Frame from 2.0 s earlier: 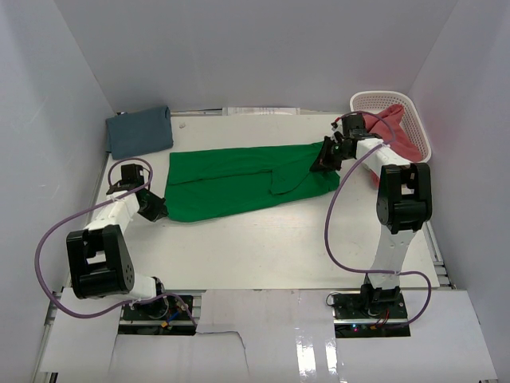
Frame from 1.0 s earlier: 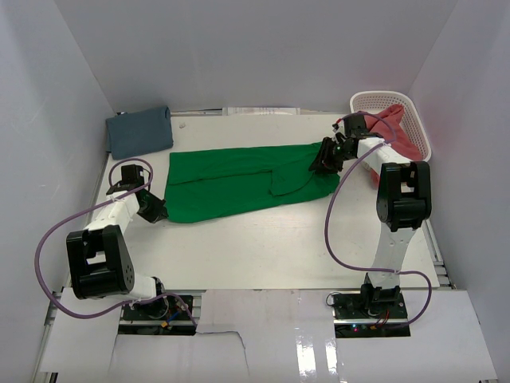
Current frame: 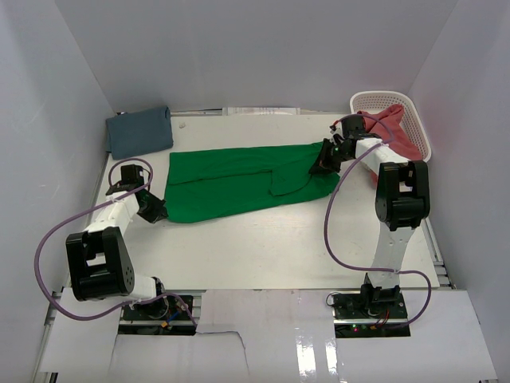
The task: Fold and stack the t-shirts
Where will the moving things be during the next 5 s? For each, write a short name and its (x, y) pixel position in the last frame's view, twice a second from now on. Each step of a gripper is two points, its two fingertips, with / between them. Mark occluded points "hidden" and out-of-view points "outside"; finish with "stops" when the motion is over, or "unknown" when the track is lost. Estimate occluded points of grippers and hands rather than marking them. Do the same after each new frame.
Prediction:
green t-shirt: (249, 180) (249, 176) (249, 173) (250, 171) stops
robot's left gripper: (166, 216)/(166, 216) (161, 207)/(161, 207) (160, 198)/(160, 198) (166, 184)/(166, 184) (166, 182)/(166, 182) (165, 174)/(165, 174) (166, 174)/(166, 174) (165, 167)/(165, 167) (166, 171)/(166, 171) (167, 173)/(167, 173) (161, 168)/(171, 155)
robot's right gripper: (310, 172)/(310, 172) (320, 155)/(320, 155) (321, 138)/(321, 138) (320, 134)/(320, 134) (319, 129)/(319, 129) (318, 129)/(318, 129) (316, 132)/(316, 132) (315, 127)/(315, 127) (312, 128)/(312, 128) (310, 133)/(310, 133) (308, 125)/(315, 130)

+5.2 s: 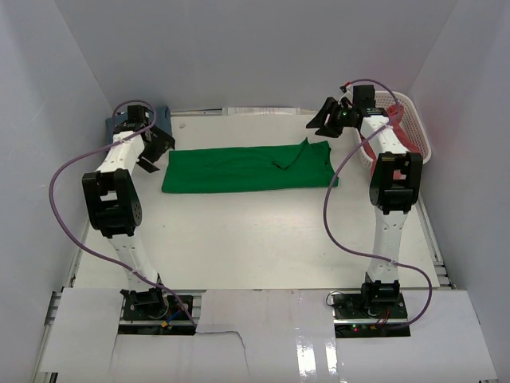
robot's left gripper: (158, 168)/(172, 149) (183, 167)/(198, 154) (237, 164)/(237, 164) (245, 171)/(252, 167) (241, 176)/(256, 168) (240, 185)/(254, 177) (240, 186)/(254, 178) (240, 187)/(254, 179) (231, 172)/(246, 164) (190, 162)/(206, 153) (186, 163)/(202, 154)
robot's right gripper: (307, 127)/(315, 133) (299, 144)/(306, 150) (285, 162)/(292, 168) (281, 162)/(287, 168) (280, 160)/(286, 166) (277, 151)/(283, 158) (273, 138)/(276, 146) (273, 119)/(274, 127) (283, 138)/(291, 145) (296, 169)/(304, 172) (295, 173)/(303, 176)

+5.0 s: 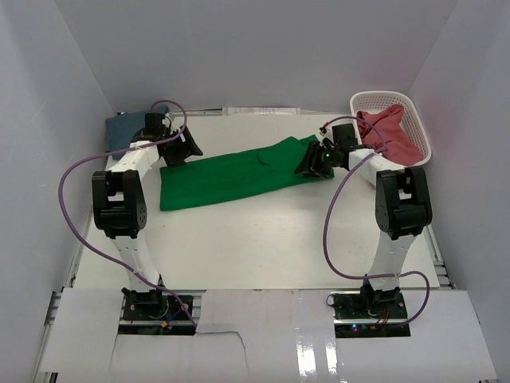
green t-shirt: (249, 173) (249, 173) (249, 173) (247, 174) (249, 178) (253, 190) (259, 198) (265, 205) stops
robot's left gripper: (186, 162)/(202, 153) (187, 162)/(203, 153) (187, 176)/(203, 167) (186, 183)/(202, 174) (207, 200)/(224, 192) (218, 231)/(236, 223) (230, 253)/(248, 245) (260, 265)/(279, 258) (250, 256)/(271, 250) (223, 211)/(242, 202) (222, 240)/(241, 233)
robot's right gripper: (295, 172)/(304, 176) (290, 173)/(297, 176) (293, 175)/(300, 179) (298, 167)/(306, 171) (295, 153)/(303, 158) (290, 143)/(297, 148) (279, 139)/(284, 145) (275, 131)/(280, 139) (276, 121)/(280, 131) (284, 143)/(291, 150) (296, 239)/(307, 246)

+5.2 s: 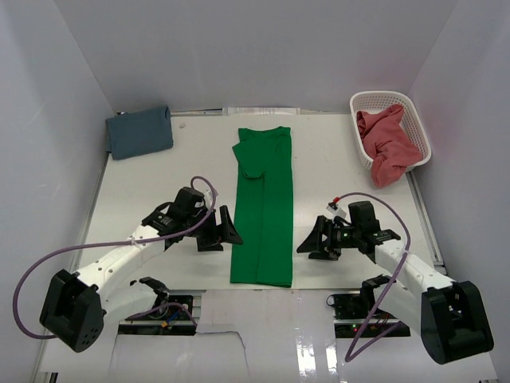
green t-shirt: (264, 207) (264, 207) (264, 207) (264, 207) (264, 207) (264, 207) (263, 206) (263, 206) (263, 198) (263, 188) (263, 183)
robot's left gripper: (224, 248)/(242, 242) (219, 280)/(239, 272) (221, 280)/(240, 271) (223, 278)/(242, 269) (229, 275)/(243, 268) (233, 279)/(238, 277) (237, 280)/(237, 280) (234, 278)/(234, 278) (235, 258)/(235, 258) (238, 228)/(238, 228) (242, 202)/(242, 202)
robot's right gripper: (297, 250)/(308, 256) (287, 278)/(297, 285) (282, 278)/(289, 283) (288, 280)/(288, 280) (288, 280)/(288, 280) (288, 281)/(288, 281) (288, 282)/(288, 282) (285, 275)/(285, 275) (283, 261)/(283, 261) (283, 234)/(283, 234) (284, 217)/(284, 217)

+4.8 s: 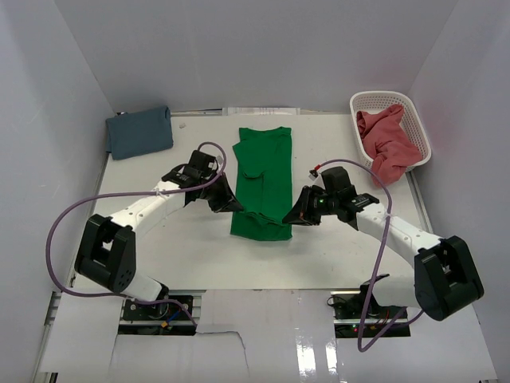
robot's left gripper: (242, 209)/(242, 209) (242, 190)/(242, 190) (240, 185)/(240, 185) (239, 181)/(239, 181) (240, 176)/(240, 176) (241, 178)/(241, 178) (241, 178)/(241, 178) (235, 178)/(241, 175) (231, 166)/(240, 162) (252, 179)/(254, 178) (252, 175)/(256, 173)
robot's right gripper: (284, 221)/(284, 221) (284, 200)/(284, 200) (287, 194)/(287, 194) (284, 187)/(284, 187) (284, 182)/(284, 182) (285, 184)/(285, 184) (285, 181)/(286, 181) (286, 173)/(294, 177) (287, 171)/(302, 177) (283, 178)/(283, 178) (276, 179)/(276, 179)

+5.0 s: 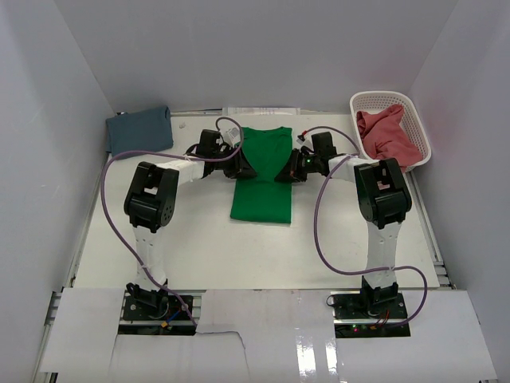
green t-shirt: (262, 176) (262, 176) (262, 176) (262, 176) (262, 176) (262, 176) (262, 176) (262, 176) (262, 186) (262, 197) (261, 208)
robot's left gripper: (253, 175)/(256, 174) (247, 171)/(252, 170) (233, 150)/(242, 149) (224, 200)/(236, 197) (227, 220)/(240, 212) (228, 219)/(241, 209) (227, 216)/(239, 206) (232, 214)/(233, 213) (233, 223)/(233, 223) (233, 252)/(233, 252) (234, 243)/(234, 243)
robot's right gripper: (276, 179)/(276, 179) (278, 182)/(278, 182) (277, 176)/(279, 177) (285, 204)/(297, 210) (288, 226)/(298, 237) (282, 217)/(290, 229) (281, 210)/(288, 219) (285, 219)/(285, 219) (285, 225)/(285, 225) (290, 256)/(290, 256) (289, 253)/(289, 253)

